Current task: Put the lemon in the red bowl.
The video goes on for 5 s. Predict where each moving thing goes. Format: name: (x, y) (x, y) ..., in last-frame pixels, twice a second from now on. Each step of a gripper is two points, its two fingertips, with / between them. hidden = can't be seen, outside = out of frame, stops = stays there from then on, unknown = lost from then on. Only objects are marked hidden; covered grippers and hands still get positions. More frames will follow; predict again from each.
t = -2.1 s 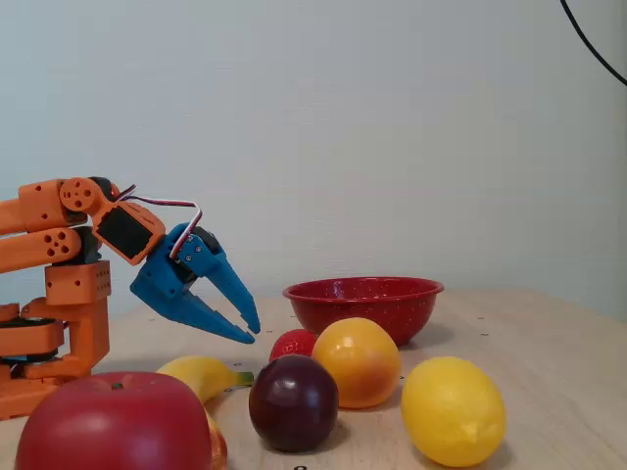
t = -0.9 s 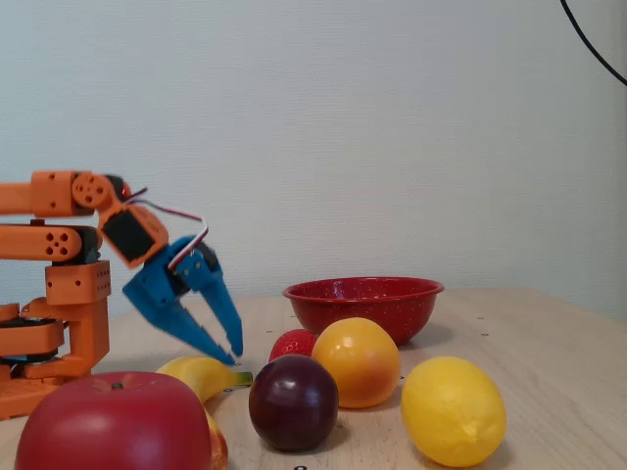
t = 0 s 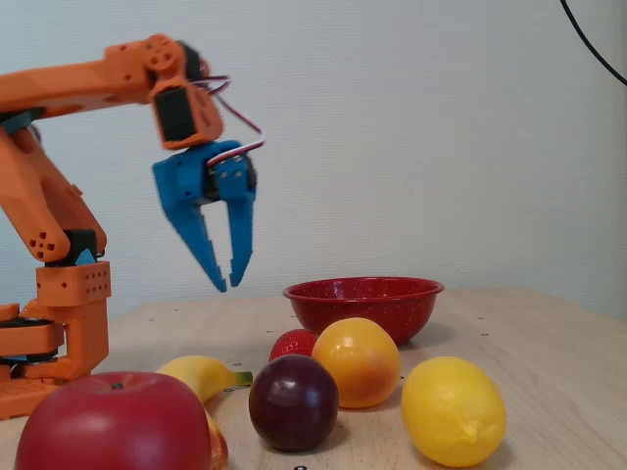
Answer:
blue two-finger gripper: (223, 291)/(234, 286) (256, 276)/(268, 273) (305, 299)/(343, 288) (316, 332)/(456, 287) (311, 373)/(495, 295) (338, 426)/(532, 332) (362, 460)/(555, 361) (377, 466)/(566, 363) (385, 465)/(564, 373) (386, 465)/(546, 404) (390, 463)/(529, 422)

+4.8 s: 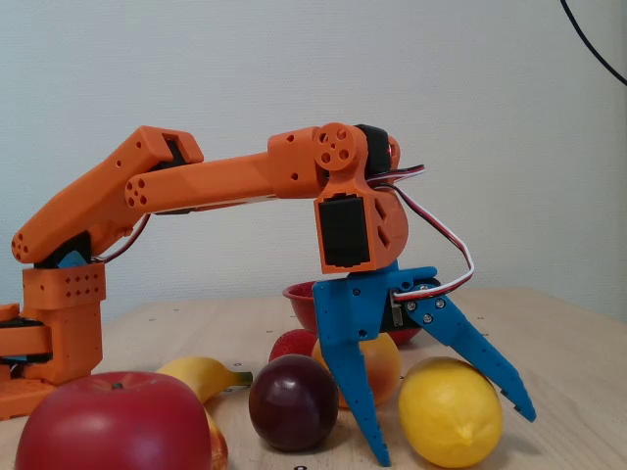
yellow lemon: (450, 412) (444, 413) (441, 413) (417, 359) (378, 270) (340, 180) (334, 178) (328, 222) (340, 278) (340, 297) (336, 307)
blue two-finger gripper: (387, 465)/(533, 420) (395, 460)/(522, 425) (397, 458)/(515, 426) (376, 402)/(486, 369) (344, 310)/(442, 275) (312, 217)/(397, 181) (315, 211)/(380, 174) (315, 251)/(364, 217) (324, 300)/(373, 276) (334, 282)/(368, 265) (343, 247)/(358, 237)

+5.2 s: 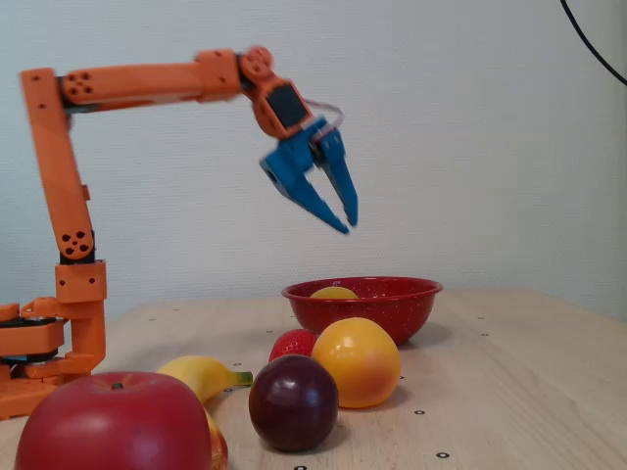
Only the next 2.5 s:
blue two-finger gripper: (347, 233)/(354, 225) (305, 286)/(312, 278) (263, 340)/(270, 330) (263, 334)/(267, 323) (254, 341)/(259, 331) (254, 341)/(259, 331)

